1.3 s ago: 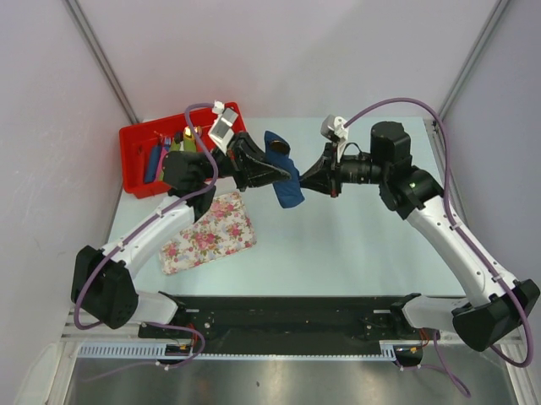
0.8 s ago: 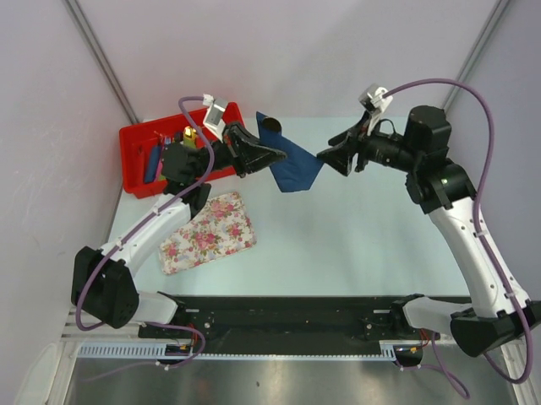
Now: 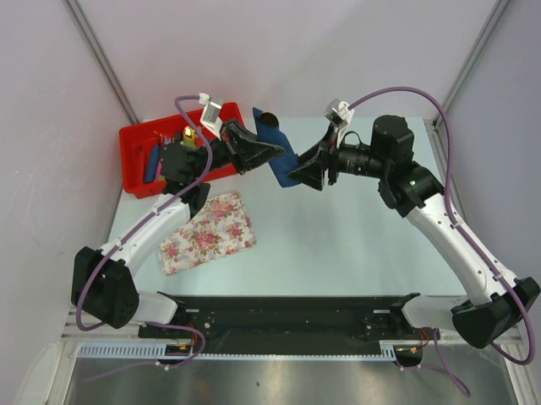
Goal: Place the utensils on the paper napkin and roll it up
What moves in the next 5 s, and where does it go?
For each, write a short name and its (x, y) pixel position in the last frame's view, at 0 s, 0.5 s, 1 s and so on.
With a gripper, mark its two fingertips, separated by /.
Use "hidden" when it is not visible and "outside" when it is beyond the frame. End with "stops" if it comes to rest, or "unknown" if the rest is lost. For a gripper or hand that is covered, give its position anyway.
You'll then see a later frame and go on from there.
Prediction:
blue napkin roll with utensils: (276, 149) (274, 150) (273, 151) (277, 140) (281, 128) (281, 125) (279, 127) (278, 129) (273, 126) (254, 115) (230, 114)
robot's left gripper: (284, 147)/(284, 147) (284, 148)/(284, 148) (284, 152)/(284, 152) (275, 138)/(274, 151) (269, 136)/(269, 141) (280, 141)/(278, 143) (283, 137)/(280, 141) (284, 139)/(284, 140) (278, 136)/(278, 136) (257, 114)/(257, 114) (227, 116)/(227, 116)
robot's right gripper: (288, 174)/(295, 161) (281, 177)/(284, 167) (277, 177)/(278, 172) (275, 163)/(275, 163) (275, 151)/(275, 151) (274, 151)/(274, 151) (274, 152)/(274, 152) (273, 154)/(273, 154) (274, 157)/(277, 150) (291, 148)/(303, 139) (299, 150)/(314, 143)

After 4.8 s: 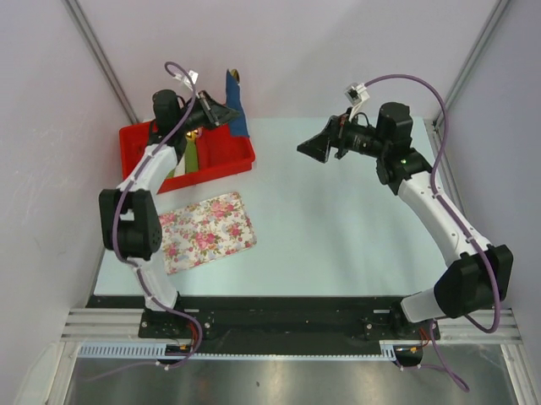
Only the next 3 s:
blue napkin roll with utensils: (236, 105) (222, 126) (231, 139) (234, 141) stops
robot's left gripper: (238, 113)/(238, 113) (224, 130)/(224, 130) (233, 145)/(233, 145) (240, 150)/(243, 146) (232, 149)/(242, 140) (216, 151)/(235, 141) (203, 106)/(227, 106)
robot's right gripper: (298, 147)/(313, 139) (301, 153)/(318, 145) (311, 154)/(329, 147) (314, 152)/(332, 146) (314, 151)/(332, 145) (313, 146)/(332, 140) (320, 140)/(339, 135)

